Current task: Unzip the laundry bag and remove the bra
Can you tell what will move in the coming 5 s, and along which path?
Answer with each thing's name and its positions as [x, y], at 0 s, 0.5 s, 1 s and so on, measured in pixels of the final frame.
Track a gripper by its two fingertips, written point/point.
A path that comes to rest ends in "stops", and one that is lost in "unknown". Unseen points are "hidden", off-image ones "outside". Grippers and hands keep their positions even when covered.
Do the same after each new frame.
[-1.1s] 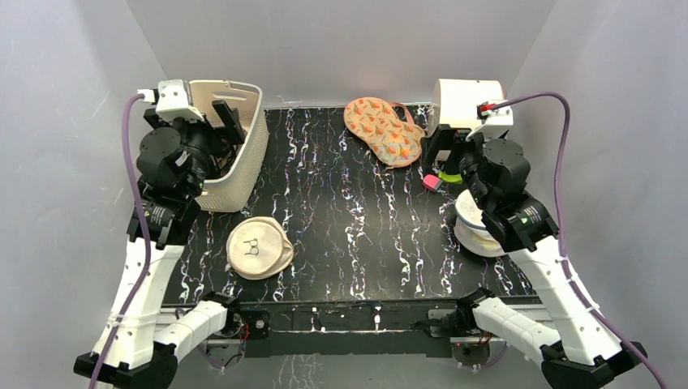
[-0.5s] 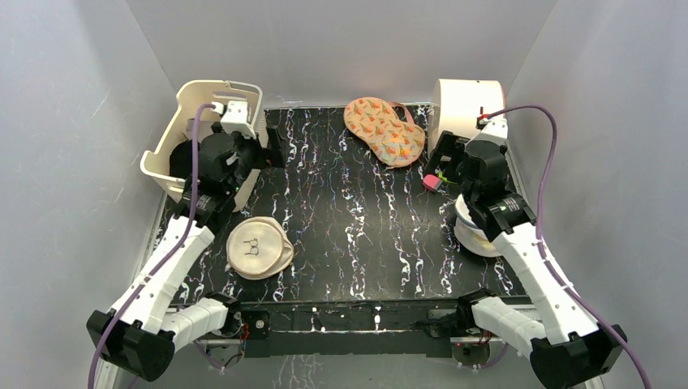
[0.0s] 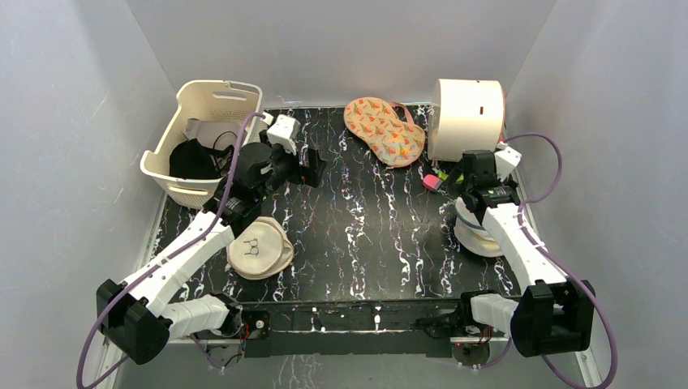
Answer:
round white mesh laundry bag: [485, 224] [461, 227] [412, 225] [389, 228] [407, 219] [406, 217] [406, 217] [405, 217] [390, 206] [366, 187] [341, 171]
robot's left gripper: [298, 150]/[328, 161] [322, 165]/[350, 180] [315, 163]/[344, 177] [321, 169]/[349, 183] [332, 185]/[360, 196] [365, 211]/[388, 221] [368, 216]/[386, 219] [376, 225]/[379, 225] [372, 209]/[372, 209] [341, 180]/[341, 180] [327, 175]/[327, 175]
robot's right gripper: [457, 181]/[484, 199] [444, 205]/[469, 222] [380, 223]/[402, 227] [372, 225]/[396, 228] [385, 209]/[410, 214] [400, 190]/[427, 194] [394, 190]/[419, 191] [388, 185]/[410, 184] [375, 194]/[393, 188] [354, 204]/[372, 197] [340, 217]/[356, 210]

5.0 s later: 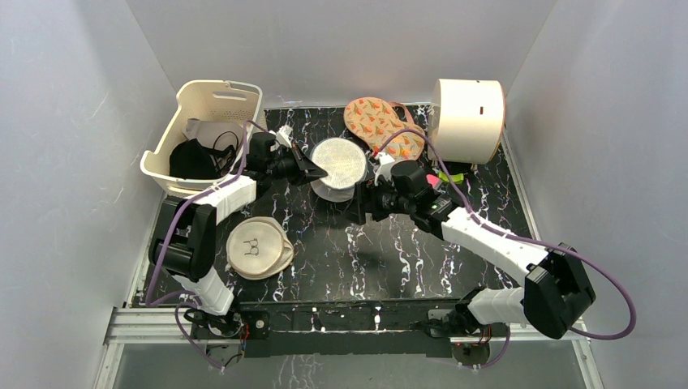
robot's left gripper: [327, 174]/[327, 174] [326, 173]/[326, 173] [326, 174]/[326, 174] [325, 171]/[325, 171] [325, 170]/[325, 170] [325, 173]/[325, 173] [326, 175]/[326, 175] [298, 167]/[320, 161] [319, 175]/[339, 191] [332, 188]/[341, 203] [331, 191]/[336, 197]
robot's right gripper: [342, 216]/[358, 210] [328, 205]/[341, 202] [326, 196]/[338, 195] [324, 188]/[329, 187] [326, 187]/[326, 187] [351, 183]/[351, 183] [362, 187]/[362, 187] [351, 200]/[351, 200] [350, 195]/[350, 195] [348, 197]/[348, 197] [342, 204]/[342, 204]

